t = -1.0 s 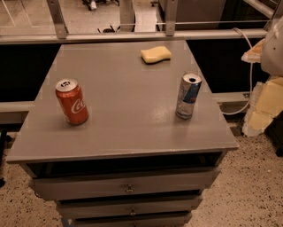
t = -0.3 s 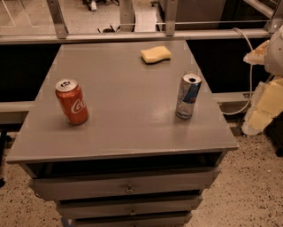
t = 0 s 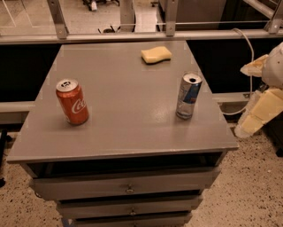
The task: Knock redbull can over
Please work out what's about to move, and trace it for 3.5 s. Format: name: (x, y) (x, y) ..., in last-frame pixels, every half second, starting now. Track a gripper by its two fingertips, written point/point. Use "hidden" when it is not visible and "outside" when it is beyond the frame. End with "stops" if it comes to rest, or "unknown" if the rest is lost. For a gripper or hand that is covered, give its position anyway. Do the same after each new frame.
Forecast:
blue and silver Red Bull can: (188, 96) (188, 96) (188, 96) (188, 96) (184, 94) (163, 96) (148, 101) (144, 101)
robot gripper: (241, 70)/(238, 133) (230, 77)/(219, 130) (214, 79)/(199, 125) (197, 78)/(179, 119) (181, 72)/(162, 110) (167, 67)/(146, 105) (166, 69)/(145, 107) (168, 71)/(148, 109)

